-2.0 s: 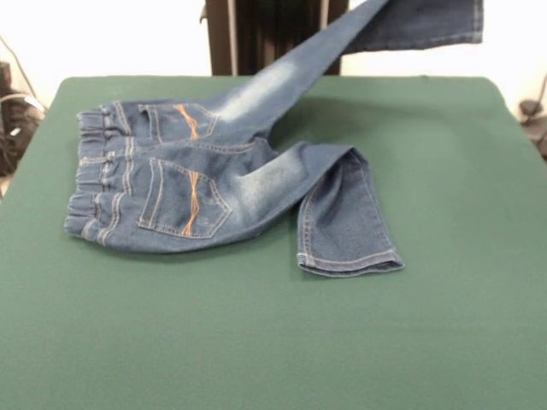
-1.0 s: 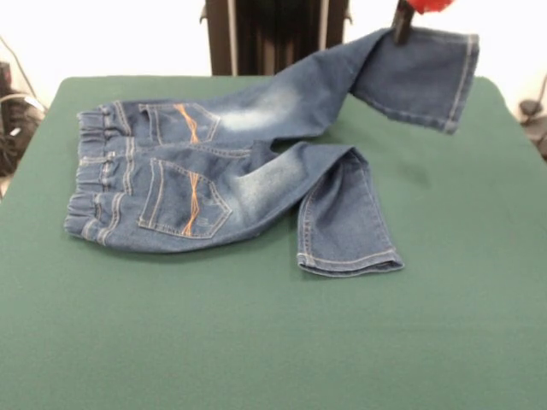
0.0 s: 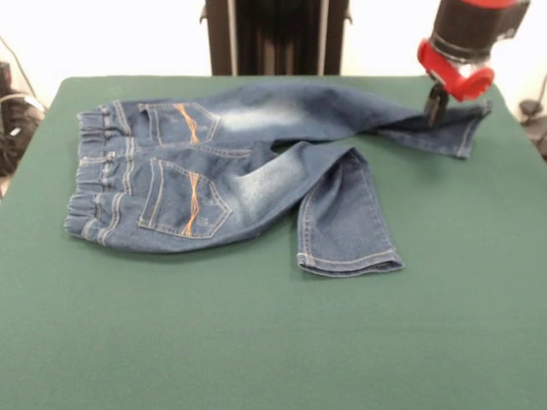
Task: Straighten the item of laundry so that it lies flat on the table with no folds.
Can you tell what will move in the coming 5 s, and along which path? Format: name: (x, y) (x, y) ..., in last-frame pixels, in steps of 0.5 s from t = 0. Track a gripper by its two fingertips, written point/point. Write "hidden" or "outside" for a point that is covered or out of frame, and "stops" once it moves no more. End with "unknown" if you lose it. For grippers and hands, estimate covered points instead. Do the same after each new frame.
blue denim jeans: (262, 162) (264, 161) (266, 156) (267, 154) (270, 153) (283, 149) (290, 146) (282, 150) stops
gripper: (432, 122)/(432, 122) (432, 98)/(432, 98) (438, 52)/(438, 52) (433, 43)/(433, 43) (439, 54)/(439, 54) (448, 43)/(448, 43) (433, 48)/(433, 48) (400, 92)/(400, 92) stops

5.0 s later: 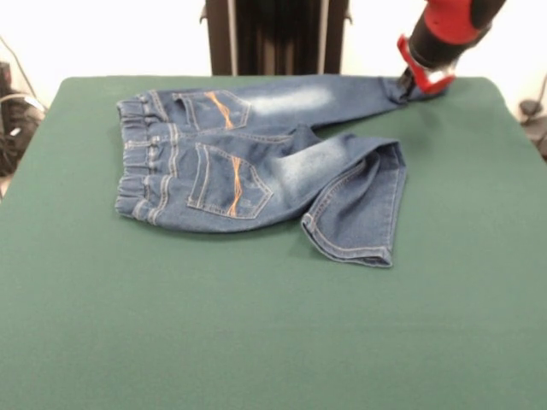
gripper: (401, 91)/(401, 91) (401, 91)/(401, 91) (401, 91)/(401, 91) (402, 92)/(402, 92) (403, 95)/(402, 92) (403, 96)/(402, 92) (417, 133)/(413, 127) (425, 159)/(408, 142) (411, 137)/(393, 121) (380, 142)/(361, 127) (331, 153)/(316, 137)

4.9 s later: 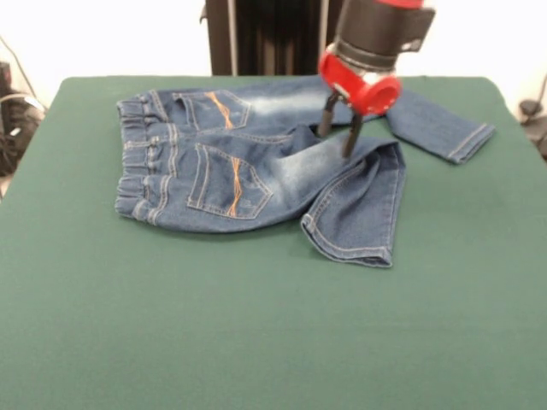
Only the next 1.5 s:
gripper: (335, 153)/(319, 137) (283, 140)/(270, 123) (258, 136)/(245, 120) (252, 154)/(239, 139)

